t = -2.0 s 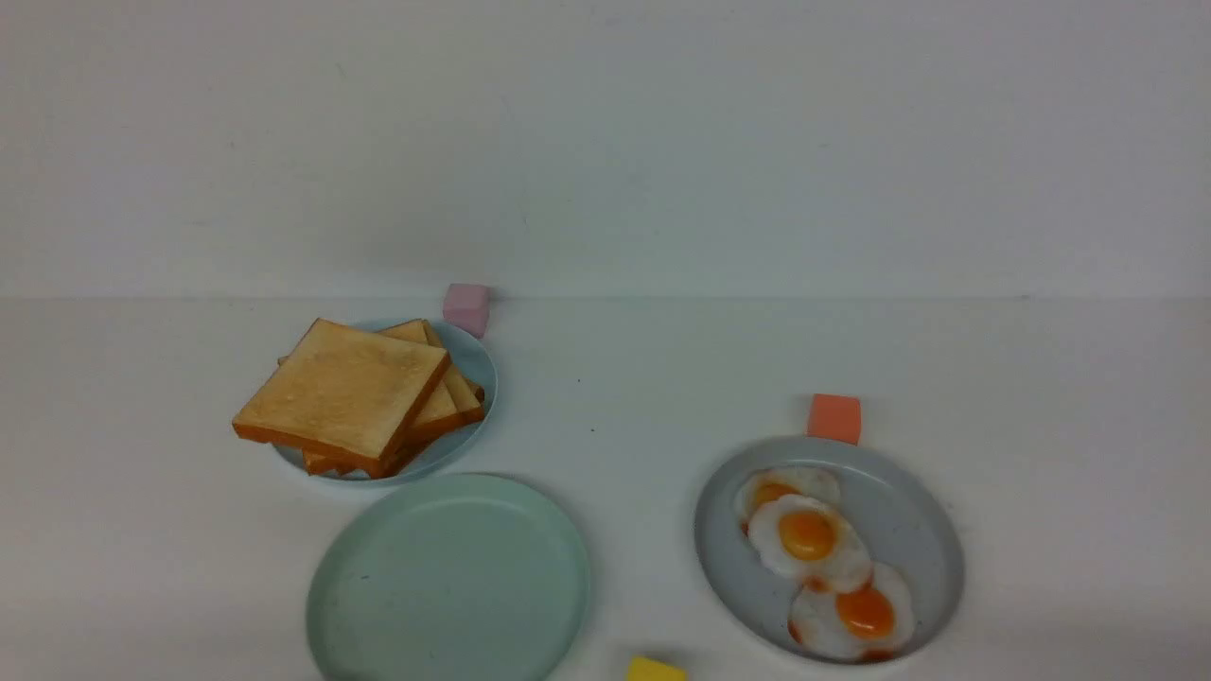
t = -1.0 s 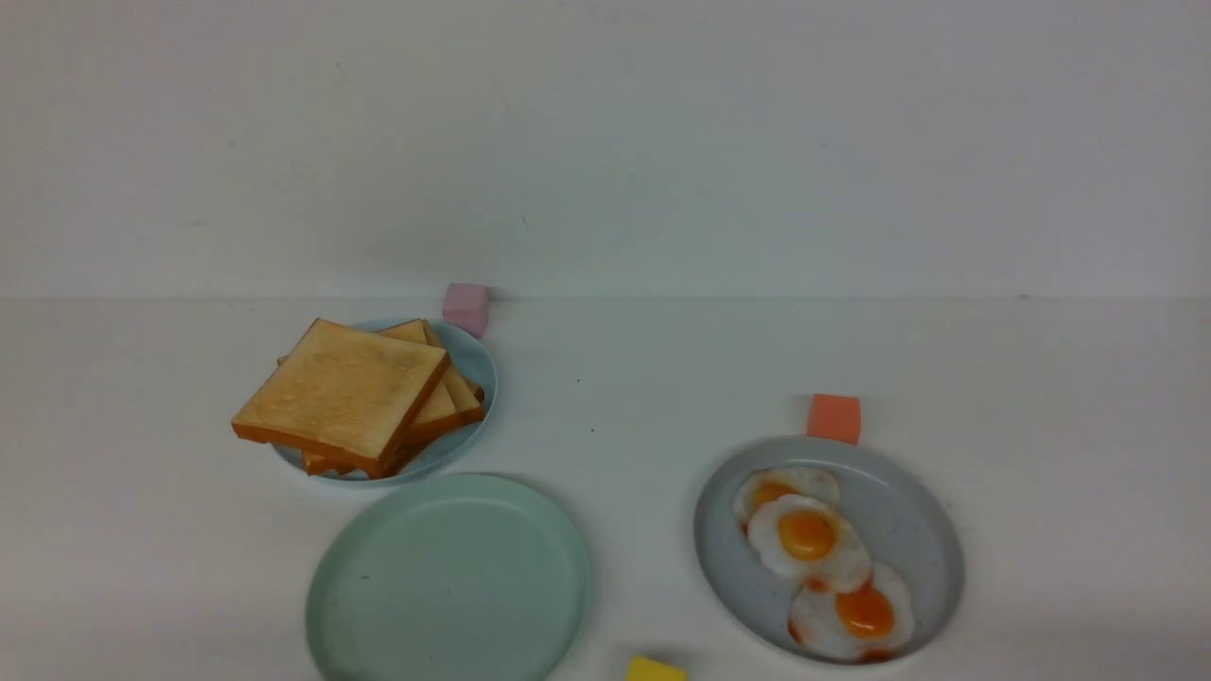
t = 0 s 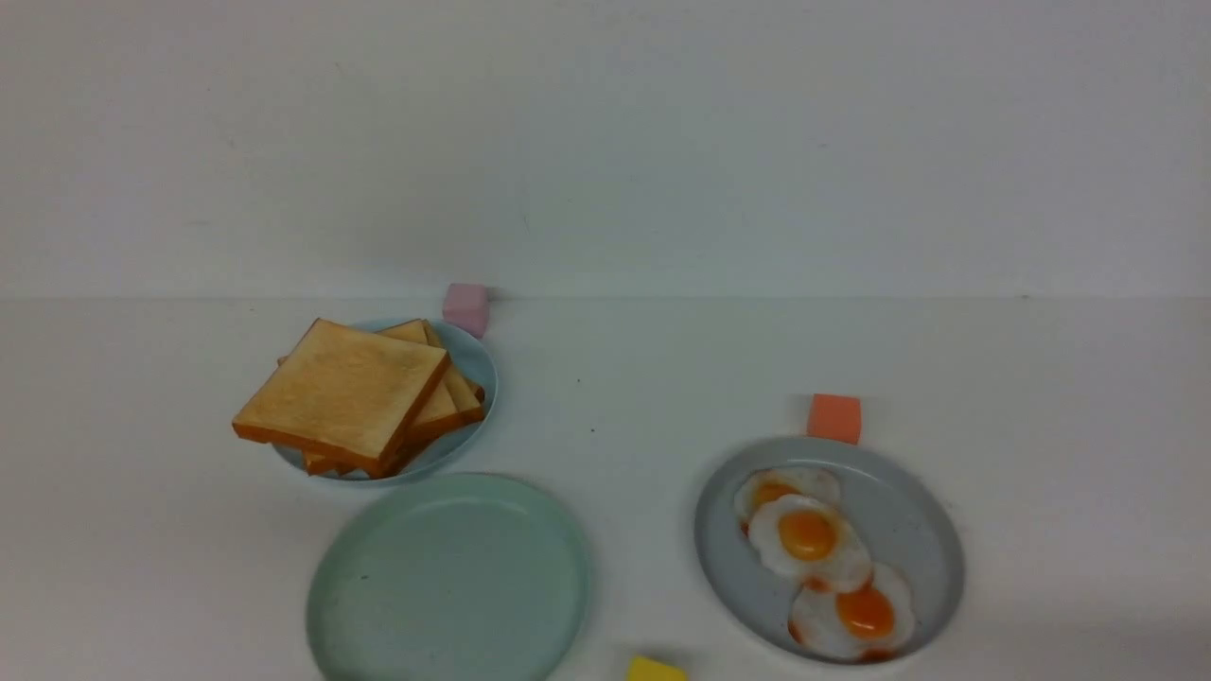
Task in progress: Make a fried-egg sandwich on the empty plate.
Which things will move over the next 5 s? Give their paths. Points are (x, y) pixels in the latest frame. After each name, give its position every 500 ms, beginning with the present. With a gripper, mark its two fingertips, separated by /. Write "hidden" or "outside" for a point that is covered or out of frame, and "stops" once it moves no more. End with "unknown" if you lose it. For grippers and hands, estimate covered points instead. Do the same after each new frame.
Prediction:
toast slice: (342, 393) (342, 393) (342, 393) (345, 393) (349, 392) (352, 392) (356, 390) (359, 378) (373, 384) (414, 487) (443, 560)
robot's left gripper: outside outside (177, 427)/(217, 398) (180, 345)/(208, 316) (214, 435)/(252, 394) (248, 421)/(276, 385) (261, 418)/(279, 394) (279, 410)/(280, 409) (291, 406)/(291, 406) (357, 569)/(357, 568) (359, 580)/(365, 576)
robot's right gripper: outside outside outside outside (1111, 504)/(1148, 505) (1066, 495)/(1098, 494) (1065, 494)/(1098, 494) (1065, 494)/(1098, 494) (1065, 496)/(1098, 494) (1035, 500)/(1068, 497) (1029, 493)/(1064, 488)

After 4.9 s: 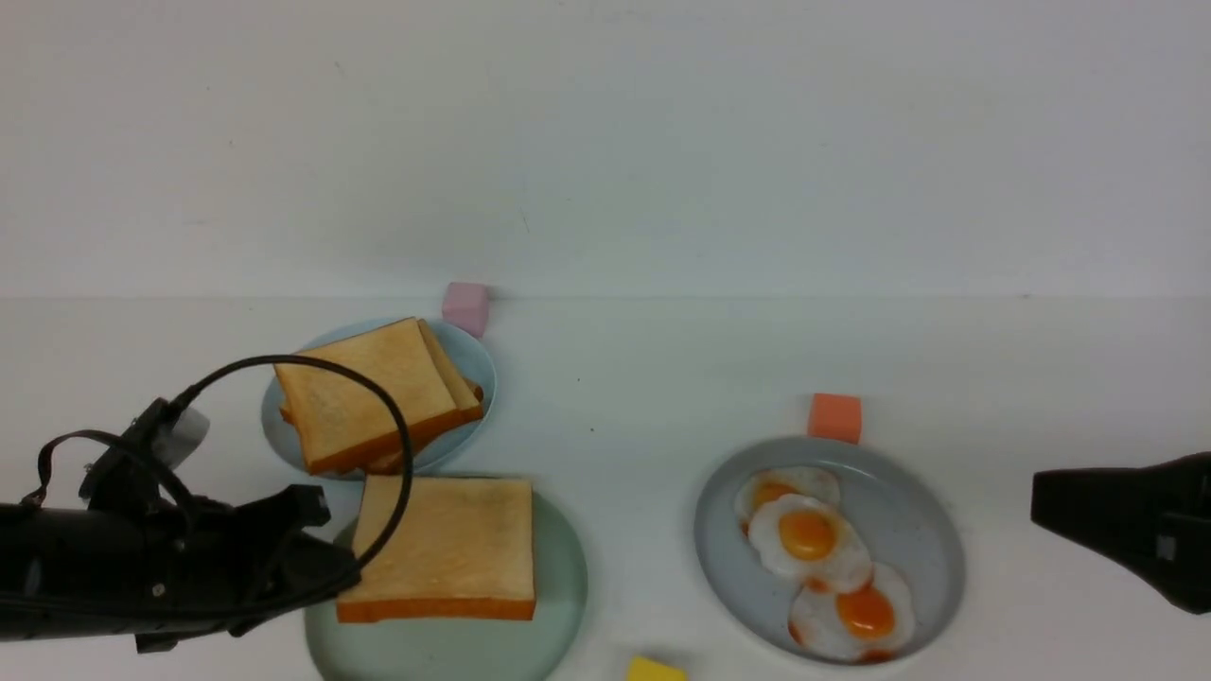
toast slice: (441, 549) (447, 593) stops
fried egg: (808, 541) (808, 541) (808, 541) (808, 541) (806, 539) (776, 524) (691, 483) (576, 504) (454, 569) stops
robot's left gripper: (351, 571)/(352, 570) (324, 608)/(370, 574) (324, 446)/(368, 435) (406, 552)/(411, 556) (446, 542)/(453, 547) (444, 544)/(452, 550) (404, 546)/(414, 553) (220, 507)/(225, 510) (136, 519)/(136, 519) (199, 469)/(199, 469) (223, 427)/(227, 423)
robot's right gripper: (1034, 501)/(1067, 497) (965, 456)/(1015, 457) (913, 495)/(962, 491) (861, 503)/(904, 500) (829, 524)/(864, 526) (836, 528)/(841, 529) (825, 468)/(828, 467) (533, 482)/(536, 481) (482, 544)/(503, 538) (564, 341)/(615, 310) (671, 490)/(701, 437)

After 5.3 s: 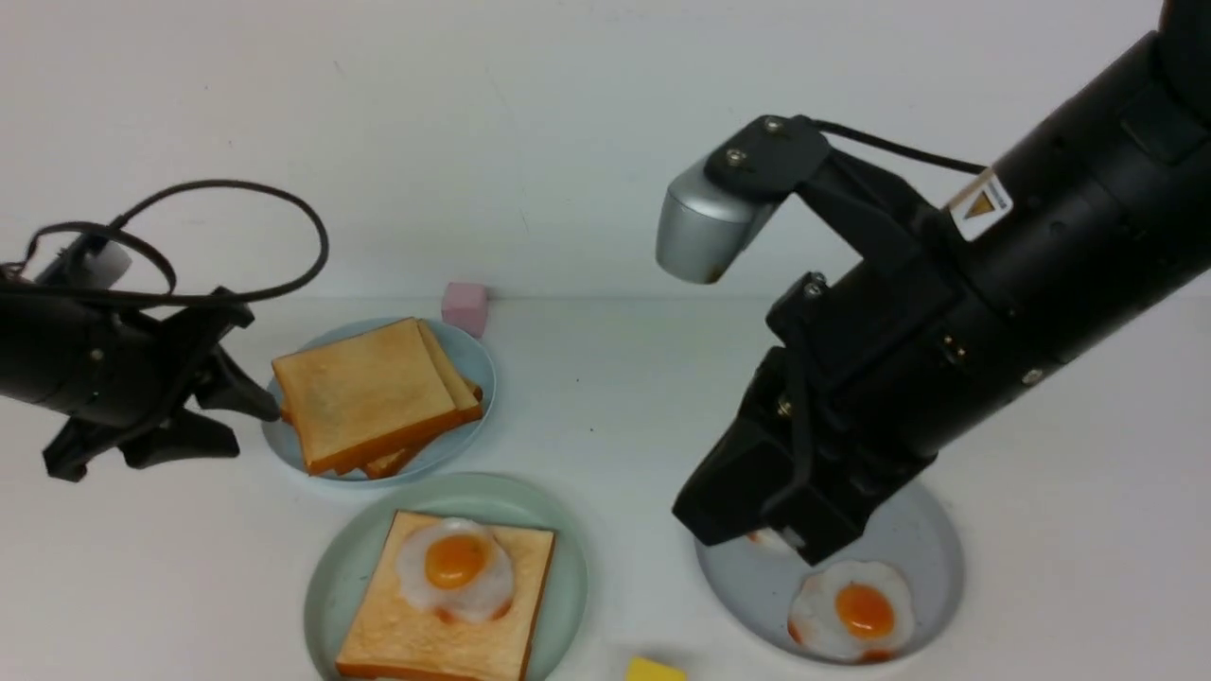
toast slice: (367, 393) (367, 393) (369, 394) (371, 395) (416, 465) (427, 513) (437, 560) (434, 570) stops
robot's left gripper: (239, 440)/(276, 407) (288, 428)/(323, 386) (299, 439)/(329, 401) (313, 414)/(318, 408) (342, 460)/(347, 456) (351, 557)/(357, 553) (368, 564)/(374, 560) (365, 572)/(372, 567) (342, 581)/(380, 558) (233, 498)/(283, 477) (449, 536)/(449, 536)
robot's right gripper: (693, 517)/(693, 517) (701, 534)/(701, 534) (700, 545)/(700, 545) (701, 548)/(702, 546) (702, 551)/(704, 548) (703, 552)/(705, 546) (705, 557)/(708, 549) (705, 559)/(709, 549) (705, 560)/(710, 548) (741, 529)/(747, 517) (909, 487)/(910, 487)

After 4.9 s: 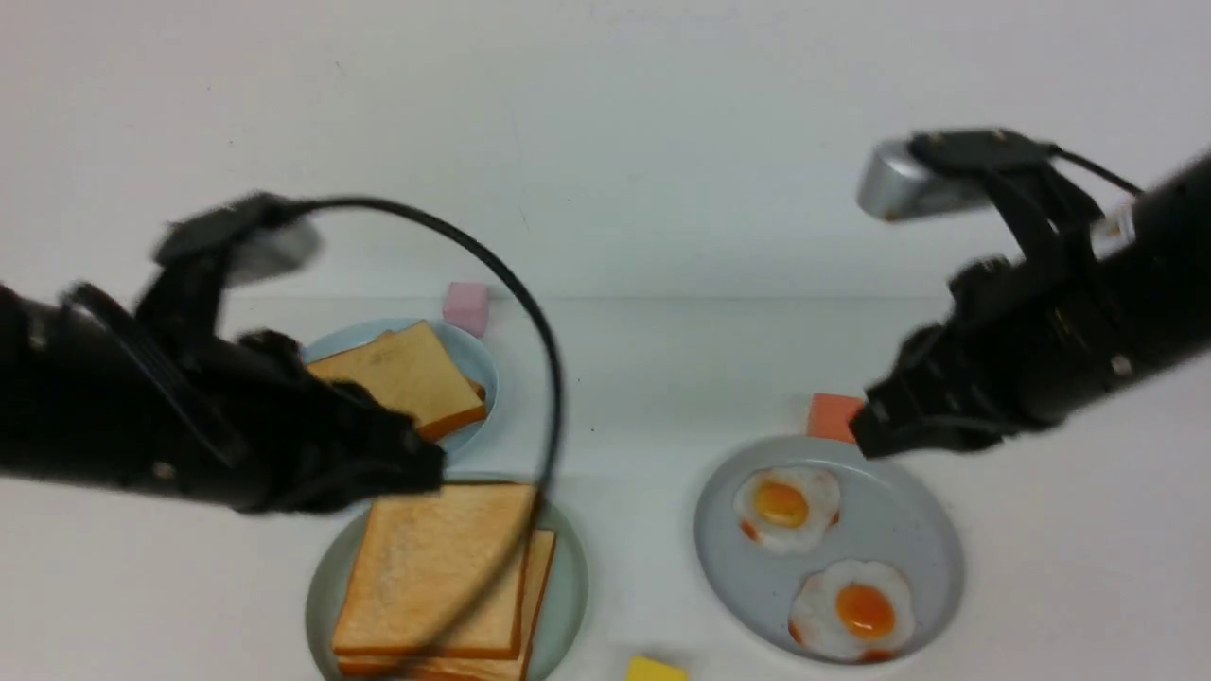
robot's left gripper: (439, 478)/(439, 478) (269, 602)/(269, 602) outside outside outside outside outside outside stops
robot's right gripper: (862, 442)/(870, 439) (1115, 540)/(1115, 540) outside outside outside outside outside outside outside outside outside

